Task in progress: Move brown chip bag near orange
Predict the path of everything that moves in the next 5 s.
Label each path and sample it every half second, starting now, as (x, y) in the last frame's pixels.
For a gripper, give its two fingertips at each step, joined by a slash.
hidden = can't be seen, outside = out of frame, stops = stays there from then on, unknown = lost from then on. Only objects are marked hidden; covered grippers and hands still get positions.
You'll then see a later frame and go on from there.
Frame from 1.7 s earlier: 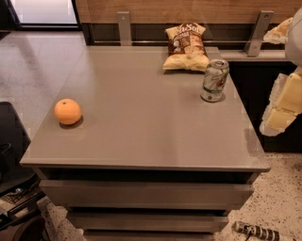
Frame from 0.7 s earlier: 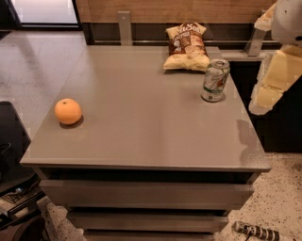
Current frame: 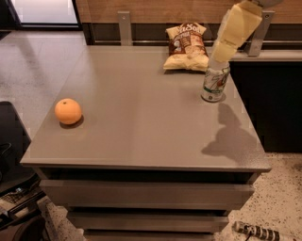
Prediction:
robot gripper: (215, 67)/(226, 12) (193, 60)/(216, 8) (187, 49)/(232, 5) (186, 40)/(250, 4) (182, 36)/(245, 5) (174, 31)/(237, 9) (168, 34)/(229, 20) (166, 43)/(223, 34) (170, 45)/(224, 39) (172, 40)/(225, 35) (171, 44)/(222, 36)

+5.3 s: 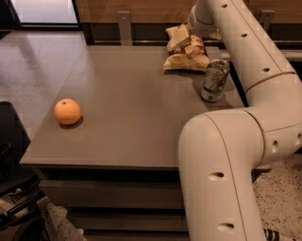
brown chip bag: (186, 48) (186, 48) (186, 48) (186, 49) (186, 49) (187, 49) (188, 48) (188, 47) (188, 47) (189, 46) (191, 43)
robot gripper: (169, 49)/(219, 40) (169, 55)/(216, 46) (168, 59)/(213, 50) (166, 61)/(212, 53) (166, 64)/(210, 56) (166, 65)/(208, 57) (168, 64)/(204, 56) (168, 64)/(204, 56) (168, 64)/(203, 56) (170, 62)/(204, 55) (173, 57)/(205, 50)

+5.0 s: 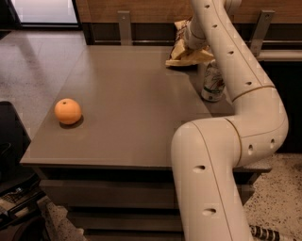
brown chip bag: (191, 43) (192, 33) (195, 27) (198, 23) (201, 19) (200, 17) (199, 18) (197, 25) (194, 29) (183, 24) (172, 19)
robot gripper: (173, 57)/(205, 50) (175, 49)/(206, 41) (177, 43)/(208, 34) (180, 39)/(211, 29) (183, 34)/(213, 24) (182, 34)/(213, 22) (182, 37)/(213, 23) (182, 46)/(213, 31) (180, 51)/(211, 35) (171, 47)/(202, 28) (162, 45)/(193, 23)

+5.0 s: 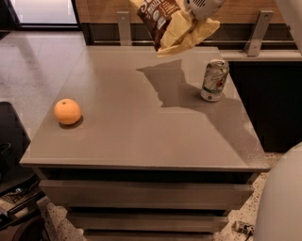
brown chip bag: (172, 19) (173, 28) (174, 40) (171, 55) (164, 73) (156, 90) (144, 102) (130, 108) (121, 111) (116, 113) (117, 111)
robot gripper: (162, 45)/(193, 23) (164, 55)/(195, 32) (167, 68)/(198, 44) (166, 84)/(196, 59) (162, 102)/(190, 77) (154, 118)/(182, 93) (140, 132)/(168, 106) (125, 139)/(154, 113) (115, 143)/(145, 115) (109, 145)/(140, 117) (110, 144)/(143, 115)

